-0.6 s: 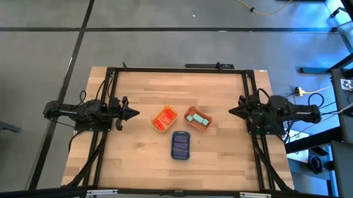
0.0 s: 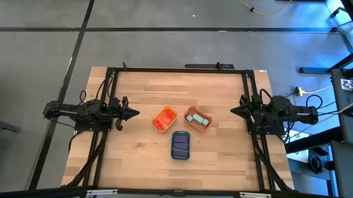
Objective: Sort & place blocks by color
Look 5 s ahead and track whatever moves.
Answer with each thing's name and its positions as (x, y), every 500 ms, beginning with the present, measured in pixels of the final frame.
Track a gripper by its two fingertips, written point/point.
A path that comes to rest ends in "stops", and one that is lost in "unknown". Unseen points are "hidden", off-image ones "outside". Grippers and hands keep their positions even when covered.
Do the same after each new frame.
robot's right gripper: (231, 111)/(231, 111) (223, 111)/(223, 111) (221, 118)/(221, 117) stops

